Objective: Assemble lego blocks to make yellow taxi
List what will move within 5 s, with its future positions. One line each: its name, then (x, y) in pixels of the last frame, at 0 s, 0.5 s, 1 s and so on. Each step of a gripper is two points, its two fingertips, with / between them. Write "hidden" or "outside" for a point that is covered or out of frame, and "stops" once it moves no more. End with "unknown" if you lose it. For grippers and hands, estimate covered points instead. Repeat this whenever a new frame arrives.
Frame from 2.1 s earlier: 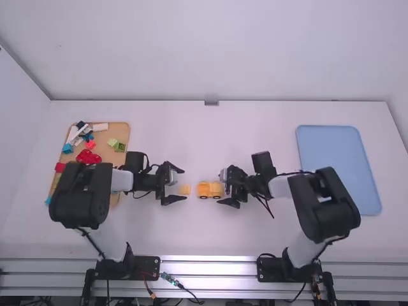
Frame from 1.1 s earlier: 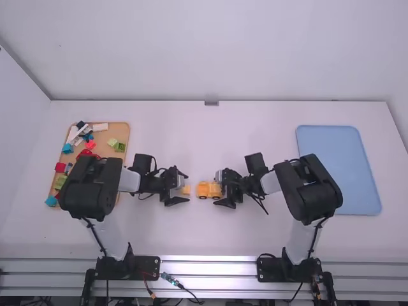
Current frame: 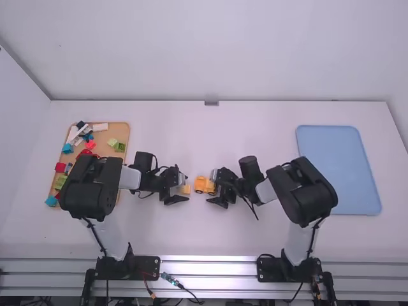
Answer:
small yellow lego brick: (184, 189) (184, 189) (184, 189) (186, 187) (190, 185) (194, 185) (201, 188) stops
robot's left gripper: (188, 179)/(189, 198) (188, 182)/(188, 195) (187, 184)/(187, 195) (187, 186)/(187, 193) (188, 181)/(189, 187) (197, 182)/(198, 188) (203, 185)/(203, 191) (204, 185)/(204, 191) (204, 189)/(204, 195) stops
robot's right gripper: (207, 199)/(211, 177) (207, 195)/(209, 181) (211, 196)/(212, 182) stops

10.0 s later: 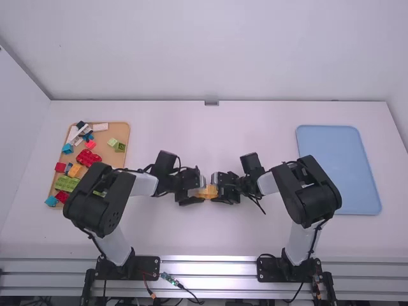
yellow lego car base: (208, 192) (208, 192) (208, 192) (208, 192) (208, 192) (207, 192) (207, 191) (210, 190) (216, 187) stops
small yellow lego brick: (203, 190) (203, 190) (203, 190) (203, 190) (204, 189) (203, 189) (203, 187) (206, 187) (213, 183) stops
robot's left gripper: (202, 181)/(203, 201) (200, 174)/(202, 196) (202, 187)/(202, 187) (204, 189)/(204, 189) (208, 189)/(208, 189) (201, 182)/(201, 182) (185, 145)/(192, 160) (168, 135)/(185, 157) stops
robot's right gripper: (212, 199)/(212, 184) (212, 199)/(212, 184) (212, 199)/(212, 184) (212, 199)/(212, 184) (213, 197)/(213, 183) (211, 198)/(212, 184) (212, 197)/(212, 183) (214, 196)/(215, 182) (218, 197)/(221, 176) (219, 193)/(221, 179) (219, 197)/(220, 177)

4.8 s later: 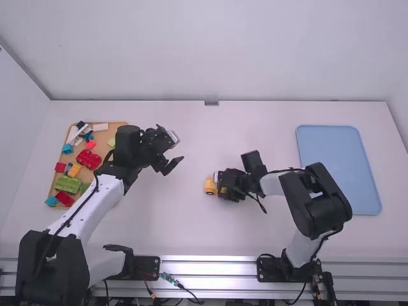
robot's left gripper: (166, 135)/(182, 156) (166, 135)/(182, 156) (166, 135)/(183, 157) (143, 138)/(167, 150) (85, 140)/(113, 140) (69, 149)/(94, 145) (58, 158)/(85, 154) (56, 145)/(83, 149) (57, 164)/(77, 167) (66, 161)/(81, 165) (71, 166)/(83, 169)
robot's right gripper: (220, 196)/(220, 178) (223, 199)/(224, 175) (235, 201)/(238, 176) (243, 187)/(255, 165) (242, 172)/(258, 151) (248, 164)/(266, 144) (247, 160)/(266, 139) stops

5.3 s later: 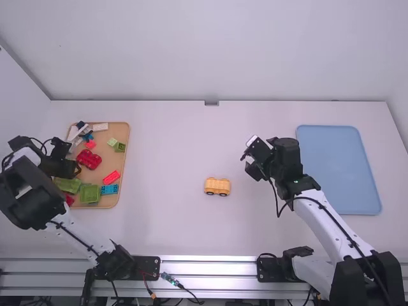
long yellow lego brick: (76, 170) (76, 170) (76, 170) (77, 170) (78, 170) (70, 161) (82, 134) (120, 144) (161, 163) (180, 175) (186, 183)
robot's left gripper: (67, 168)/(79, 171) (68, 164)/(80, 167) (73, 170)/(84, 172) (73, 170)/(82, 172) (76, 169)/(82, 170) (69, 160)/(75, 161) (84, 133)/(89, 132) (113, 125)/(120, 125) (160, 162)/(164, 167) (183, 171)/(185, 178) (188, 179)/(189, 186)
robot's right gripper: (247, 161)/(266, 141) (246, 162)/(265, 141) (246, 162)/(265, 141) (246, 162)/(265, 141) (246, 162)/(265, 141) (246, 161)/(265, 141) (244, 159)/(262, 138) (243, 160)/(261, 139) (240, 164)/(258, 143) stops

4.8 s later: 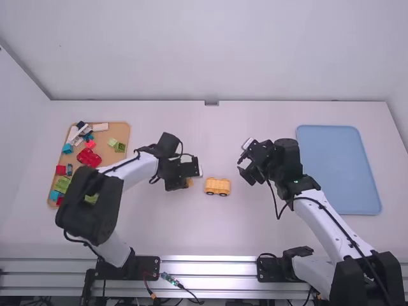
robot's left gripper: (186, 179)/(187, 186) (188, 183)/(188, 190) (188, 176)/(188, 199) (188, 173)/(189, 197) (189, 170)/(188, 194) (190, 171)/(192, 196) (187, 173)/(190, 196) (187, 175)/(188, 198) (188, 178)/(188, 200) (189, 176)/(189, 192) (188, 179)/(188, 191)
robot's right gripper: (238, 166)/(256, 145) (238, 166)/(256, 145) (239, 166)/(256, 145) (235, 176)/(248, 152) (225, 194)/(233, 170) (221, 198)/(226, 174) (218, 201)/(223, 178) (218, 199)/(222, 175) stops

